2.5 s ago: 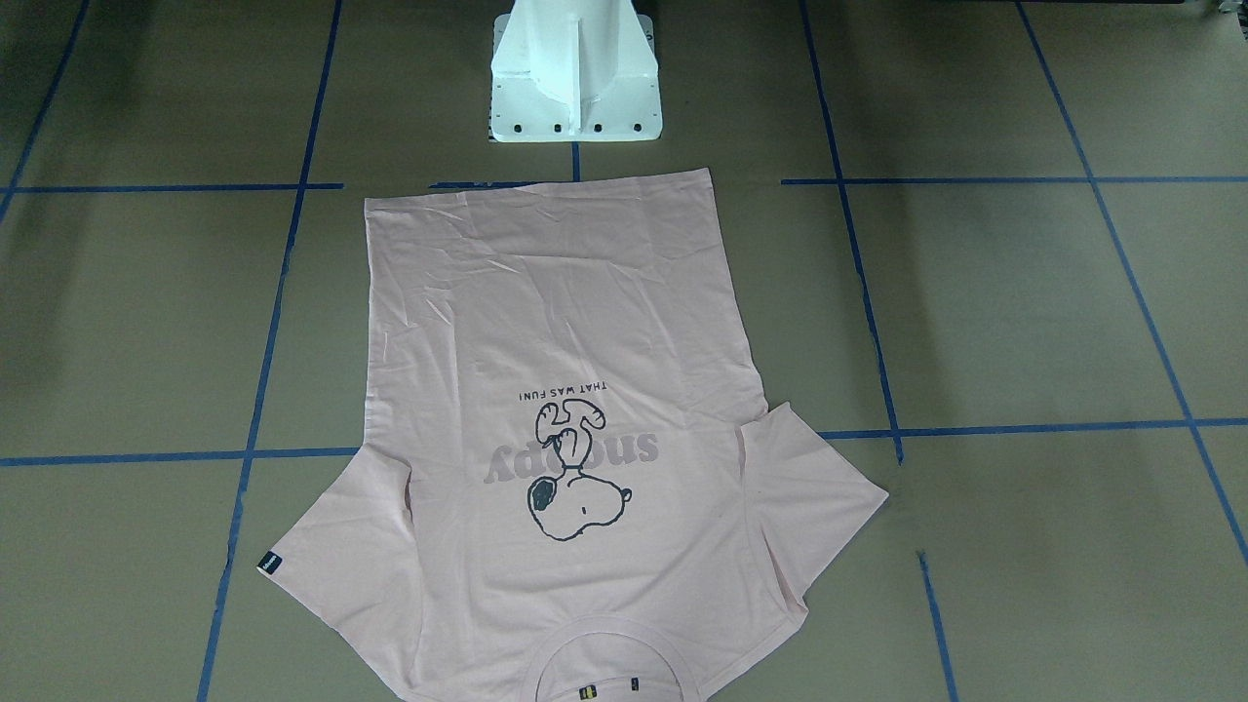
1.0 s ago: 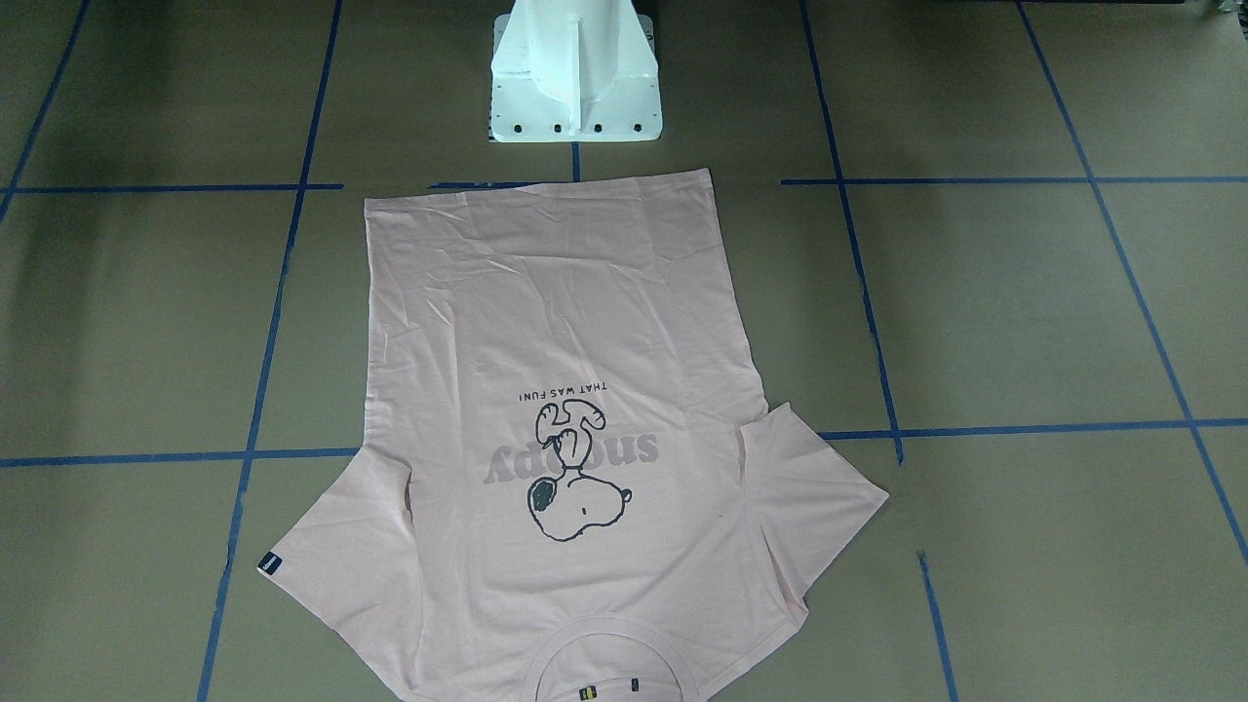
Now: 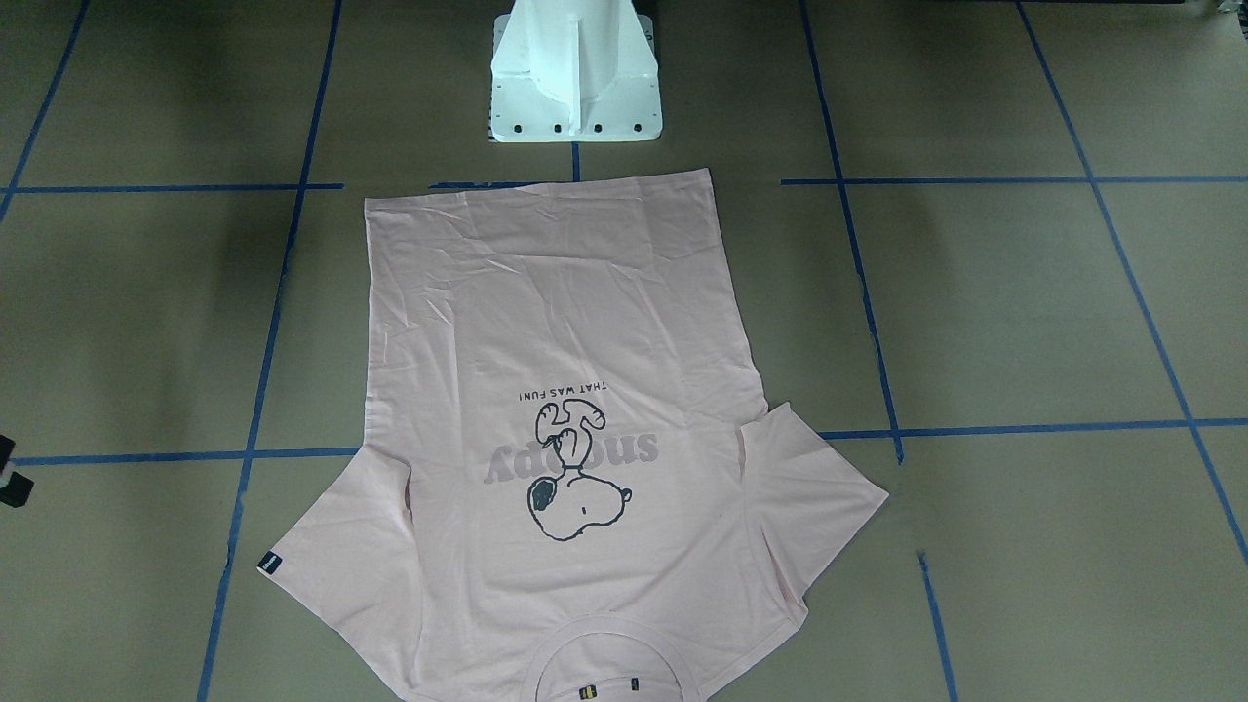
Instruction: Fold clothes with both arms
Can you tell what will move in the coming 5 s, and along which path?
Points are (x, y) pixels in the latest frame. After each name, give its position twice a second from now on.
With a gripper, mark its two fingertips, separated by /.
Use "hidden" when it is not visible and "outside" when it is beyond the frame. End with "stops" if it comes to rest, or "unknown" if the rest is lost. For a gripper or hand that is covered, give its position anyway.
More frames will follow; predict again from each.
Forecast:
robot's right gripper: (22, 498)/outside (186, 552)/(107, 562) (279, 558)/(223, 559) (288, 563)/(239, 563) (291, 575)/(247, 574) (288, 575)/(247, 575) (293, 571)/(253, 571) (283, 571)/(267, 571) (292, 552)/(290, 552) (389, 528)/(387, 528) (474, 536)/(441, 531)

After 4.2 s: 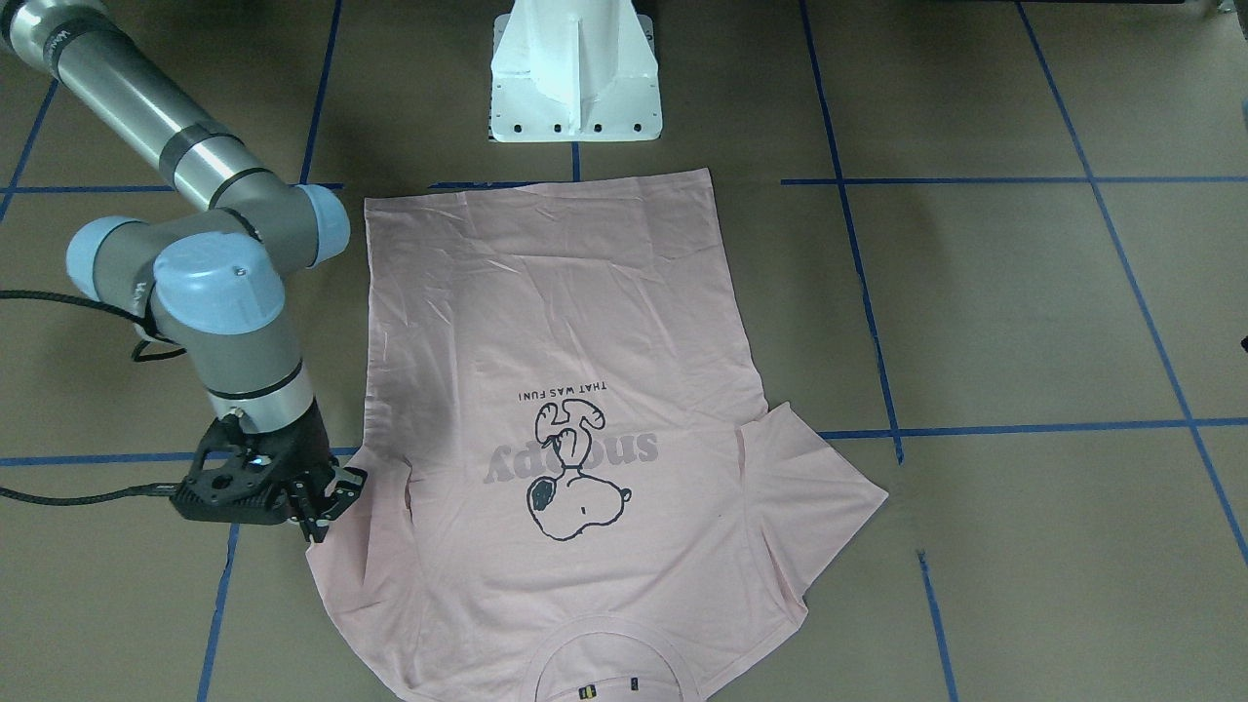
robot's left gripper: outside outside outside/(1242, 356) (1177, 425)/(1086, 385) (985, 444)/(916, 427) (914, 482)/(867, 481) (904, 498)/(864, 500) (896, 501)/(857, 503) (878, 502)/(870, 503) (859, 491)/(858, 491) (782, 476)/(782, 476)
robot's right gripper: (320, 537)/(319, 537) (431, 534)/(427, 533) (496, 537)/(438, 530) (432, 559)/(341, 560) (152, 535)/(61, 560) (43, 511)/outside stops

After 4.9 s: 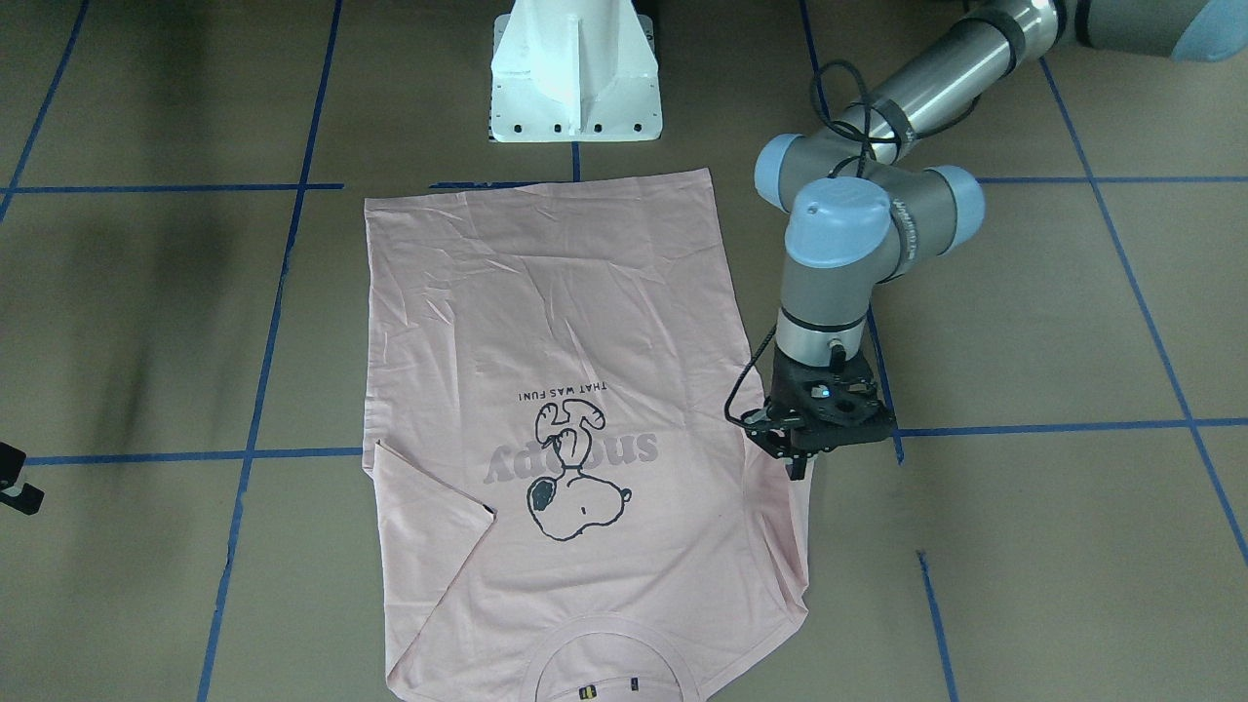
robot's left gripper: (798, 477)/(797, 477) (734, 498)/(733, 498) (724, 492)/(697, 498) (735, 425)/(656, 430) (721, 307)/(645, 293) (699, 208)/(633, 196) (694, 164)/(650, 164) (709, 170)/(673, 172) (712, 176)/(680, 179) (712, 180)/(684, 183) (697, 181)/(696, 181)
robot's right gripper: (36, 508)/outside (38, 508)/outside (41, 510)/outside (133, 476)/(49, 497) (295, 335)/(226, 348) (361, 215)/(305, 221) (384, 196)/(336, 199) stops

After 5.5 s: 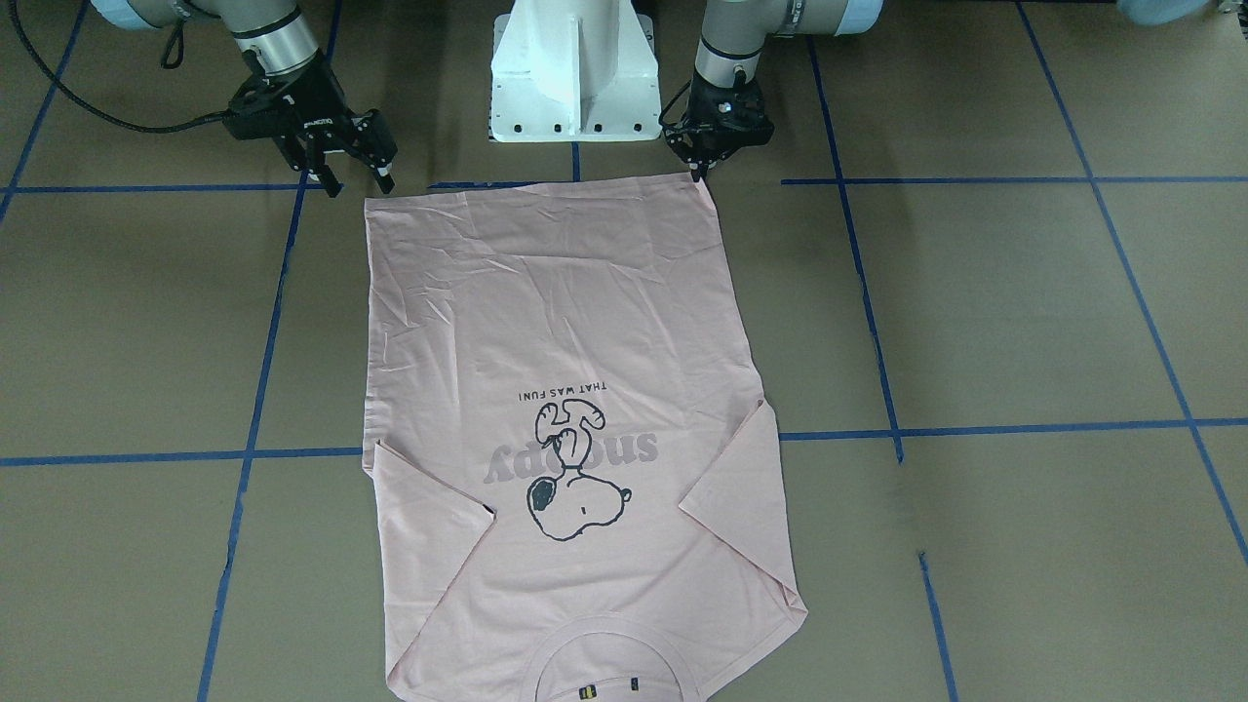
pink Snoopy T-shirt: (571, 456) (571, 456) (571, 456) (571, 456) (571, 456) (571, 456) (572, 450) (573, 442) (573, 434) (575, 404) (578, 370)
robot's left gripper: (697, 180)/(696, 180) (696, 182)/(695, 182) (698, 187)/(697, 187) (699, 188)/(698, 188) (699, 189)/(698, 189) (699, 189)/(698, 190) (699, 190)/(698, 190) (698, 183)/(697, 183) (705, 140)/(704, 140) (729, 60)/(728, 60) (737, 26)/(735, 26)
robot's right gripper: (389, 193)/(340, 196) (383, 203)/(338, 203) (392, 212)/(357, 212) (396, 208)/(363, 208) (393, 208)/(360, 208) (391, 208)/(365, 208) (380, 208)/(377, 208) (379, 203)/(378, 203) (380, 172)/(379, 172) (395, 82)/(394, 82) (395, 0)/(394, 0)

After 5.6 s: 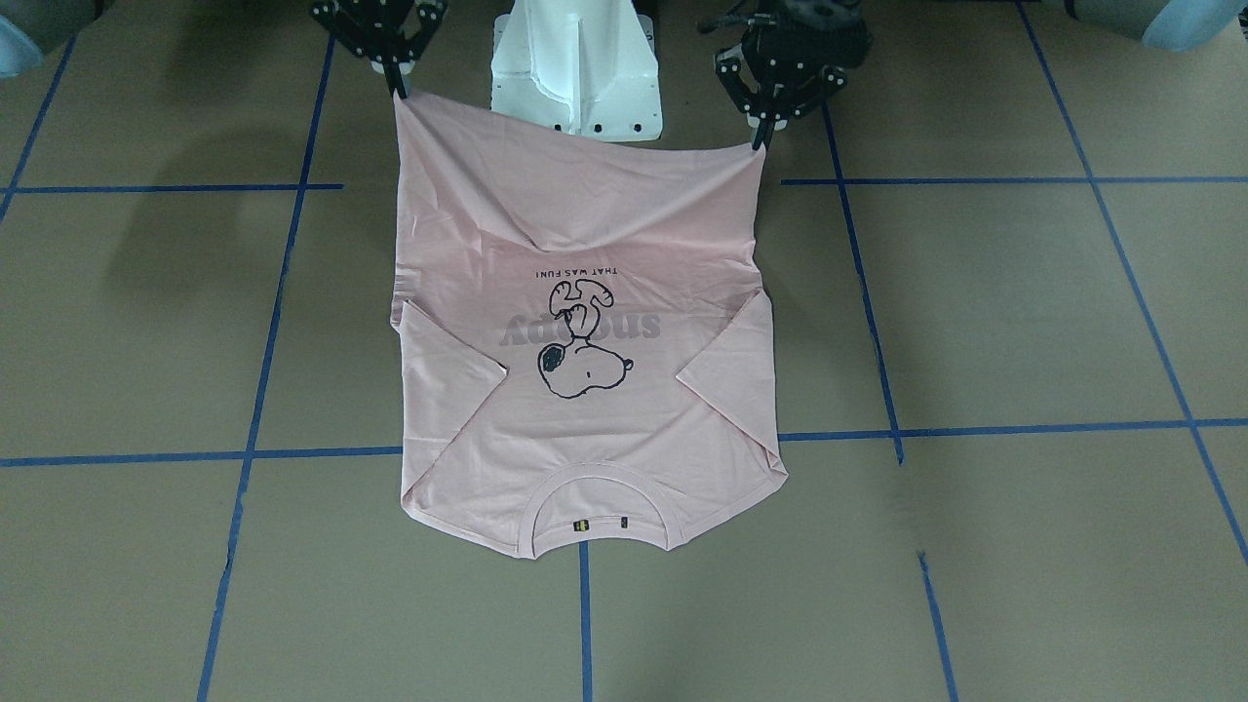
pink Snoopy T-shirt: (581, 330) (583, 356) (585, 383) (587, 409) (587, 409) (587, 409) (587, 409) (587, 409) (587, 409) (596, 407) (606, 405)
robot's left gripper: (759, 151)/(758, 151) (779, 264)/(778, 264) (801, 372)/(799, 372) (819, 479)/(808, 478) (884, 486)/(806, 471) (861, 387)/(788, 370) (803, 330)/(752, 320) (785, 315)/(737, 305) (779, 306)/(732, 295) (772, 301)/(734, 292) (749, 286)/(748, 286)
robot's right gripper: (404, 100)/(403, 100) (402, 254)/(400, 254) (402, 385)/(400, 385) (372, 522)/(363, 521) (402, 534)/(326, 528) (401, 494)/(317, 494) stops

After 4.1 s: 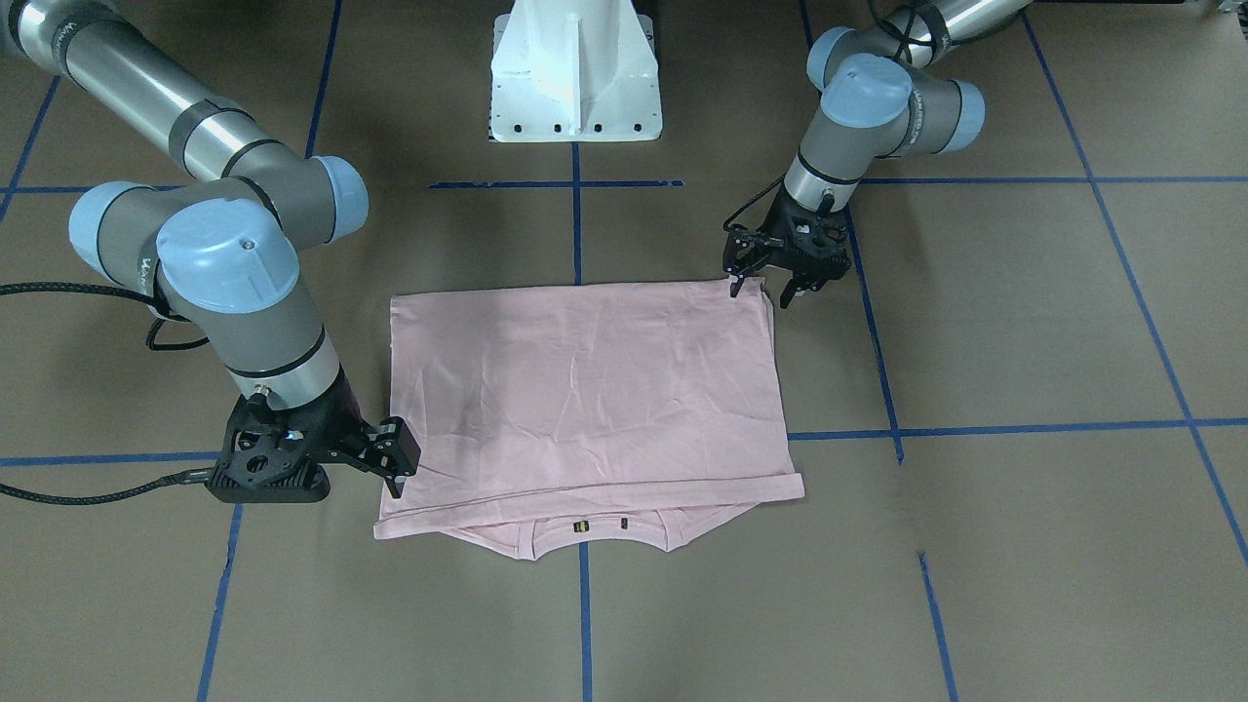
pink Snoopy T-shirt: (587, 409) (597, 407) (608, 404) (618, 402) (663, 445) (706, 486) (721, 510) stops
robot's left gripper: (779, 305)/(733, 295) (765, 299)/(737, 293) (751, 284)/(750, 284) (795, 303)/(794, 302) (868, 422)/(867, 422) (916, 563)/(914, 563) (957, 622)/(938, 617) (1007, 592)/(924, 562) (1003, 586)/(918, 554) (1001, 585)/(916, 553) (990, 579)/(907, 549)
robot's right gripper: (397, 492)/(313, 493) (397, 492)/(312, 493) (395, 493)/(311, 493) (395, 493)/(311, 493) (396, 492)/(312, 493) (396, 492)/(312, 493) (420, 484)/(339, 482) (530, 451)/(467, 441) (571, 435)/(523, 426) (582, 434)/(539, 427) (582, 438)/(542, 432)

